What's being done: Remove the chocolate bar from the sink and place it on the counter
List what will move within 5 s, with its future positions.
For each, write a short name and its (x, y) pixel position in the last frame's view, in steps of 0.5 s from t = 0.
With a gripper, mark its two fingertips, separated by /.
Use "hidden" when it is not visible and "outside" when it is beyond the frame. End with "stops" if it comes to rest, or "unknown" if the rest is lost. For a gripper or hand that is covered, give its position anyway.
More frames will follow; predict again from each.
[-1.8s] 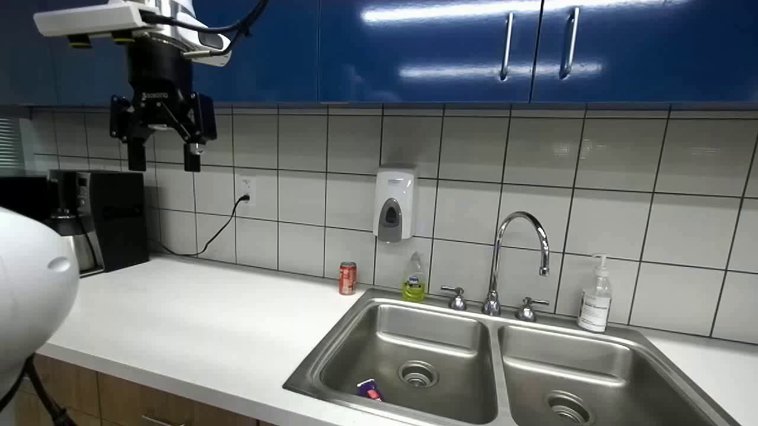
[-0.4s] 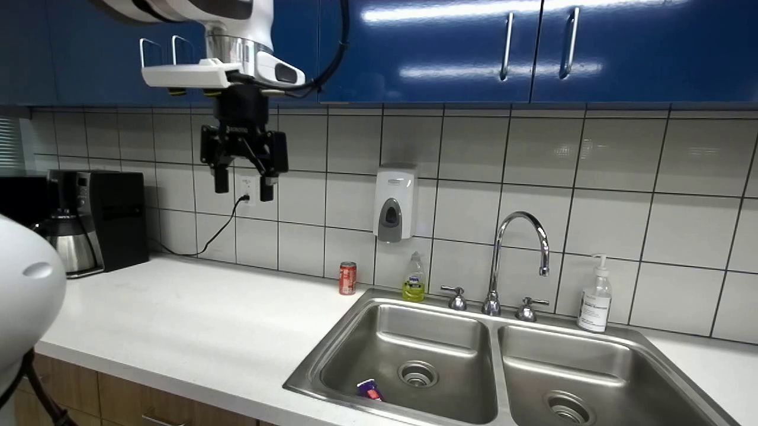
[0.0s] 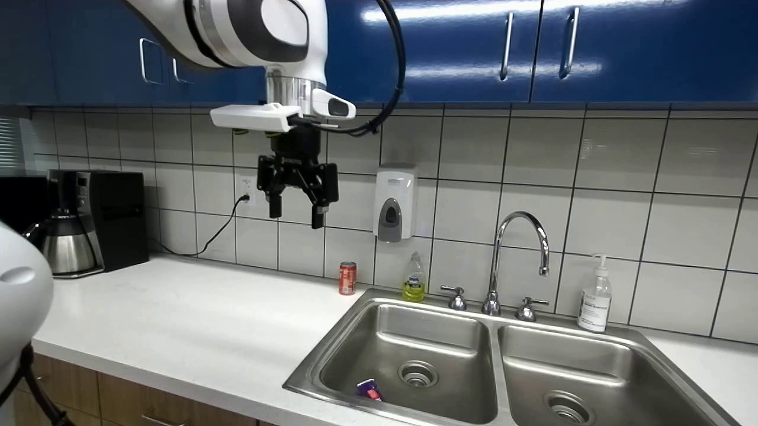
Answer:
gripper: (318, 227)/(277, 218) (355, 265)/(317, 253) (381, 298)/(345, 286) (407, 332)/(372, 317) (423, 353)/(389, 338) (417, 366)/(385, 352) (414, 382)/(381, 368) (410, 398)/(378, 383) (410, 398)/(378, 384) (400, 395)/(369, 381) (395, 396)/(365, 381)

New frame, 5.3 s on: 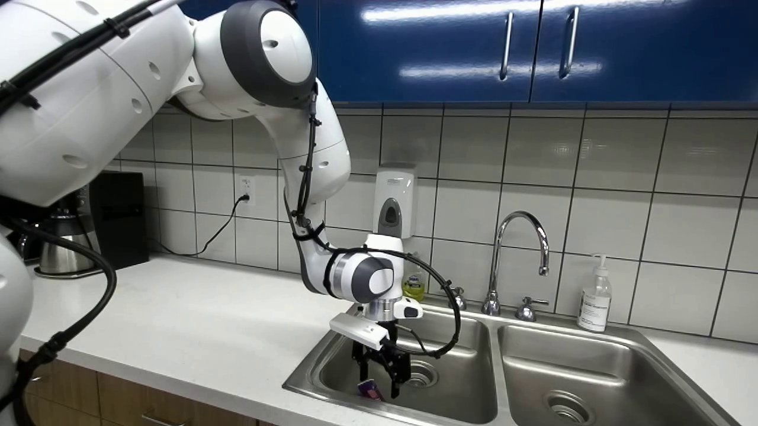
gripper: (395, 396)/(365, 382) (398, 395)/(364, 384) (397, 395)/(360, 389) (405, 394)/(367, 392) (407, 393)/(369, 397) (404, 388)/(369, 394) (400, 395)/(366, 403) (398, 397)/(365, 406) (396, 400)/(363, 410) (388, 408)/(371, 412) (386, 408)/(375, 411)

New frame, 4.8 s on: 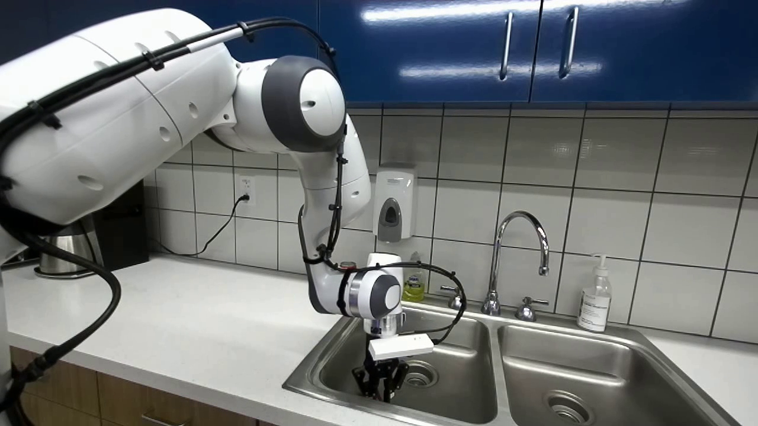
purple chocolate bar: (379, 396) (380, 396) (383, 389) (387, 371) (388, 347) (371, 326) (328, 329) (291, 334) (270, 340) (266, 343) (262, 346)
gripper: (386, 408)/(374, 412) (386, 407)/(375, 409) (386, 392)/(376, 394) (392, 371)/(383, 373) (395, 350)/(385, 352) (379, 329)/(369, 331) (336, 329)/(325, 332) (294, 335)/(284, 338) (271, 346)/(260, 349) (271, 347)/(252, 354) (279, 340)/(240, 353)

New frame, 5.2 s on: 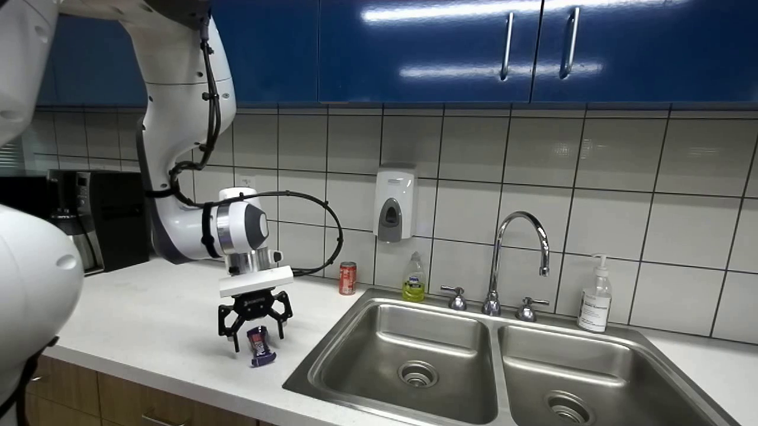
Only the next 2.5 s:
gripper: (280, 337)/(240, 350) (278, 333)/(236, 343) (271, 333)/(228, 334) (260, 334)/(221, 330) stops

